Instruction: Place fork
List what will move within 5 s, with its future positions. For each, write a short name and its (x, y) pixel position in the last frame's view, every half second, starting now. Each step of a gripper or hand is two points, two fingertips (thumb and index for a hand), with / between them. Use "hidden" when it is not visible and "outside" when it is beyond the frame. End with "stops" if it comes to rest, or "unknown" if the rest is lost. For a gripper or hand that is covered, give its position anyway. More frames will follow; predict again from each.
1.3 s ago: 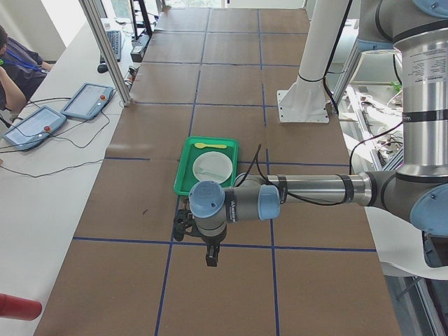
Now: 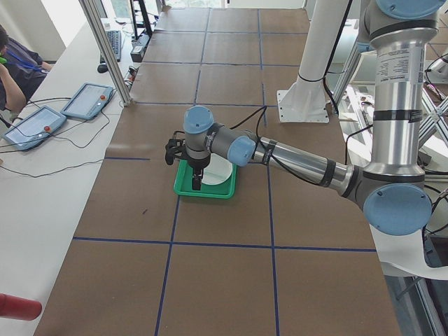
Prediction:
robot gripper: (196, 190)/(197, 187) (198, 179)/(199, 176) (200, 172)/(201, 169) (201, 175)/(202, 172) (201, 178)/(203, 175) (202, 179)/(204, 175) (205, 177)/(206, 174) (206, 176)/(208, 173) (206, 178)/(207, 175) (205, 179)/(206, 177) (205, 184)/(205, 181)

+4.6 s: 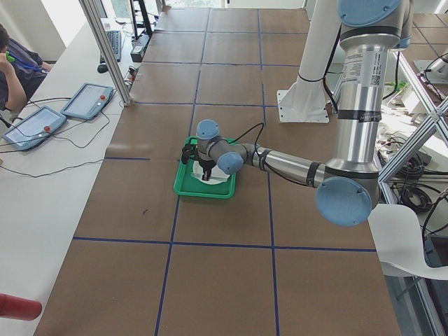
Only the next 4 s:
pale plastic fork: (209, 177) (208, 183) (207, 189) (207, 189) (207, 189) (207, 189) hidden hidden hidden
robot gripper: (205, 180)/(206, 177) (204, 185)/(205, 182) (204, 190)/(204, 187) (189, 189)/(190, 186) (175, 188)/(176, 185) (174, 224)/(176, 220) (183, 242)/(185, 238) (195, 253)/(196, 249) (201, 260)/(202, 255)
human hand: (3, 56)/(7, 53) (4, 56)/(8, 53) (5, 56)/(10, 53) (6, 56)/(12, 54) (8, 56)/(14, 54) (9, 56)/(16, 54) (7, 60)/(13, 58) (3, 64)/(7, 62) (1, 66)/(4, 64)

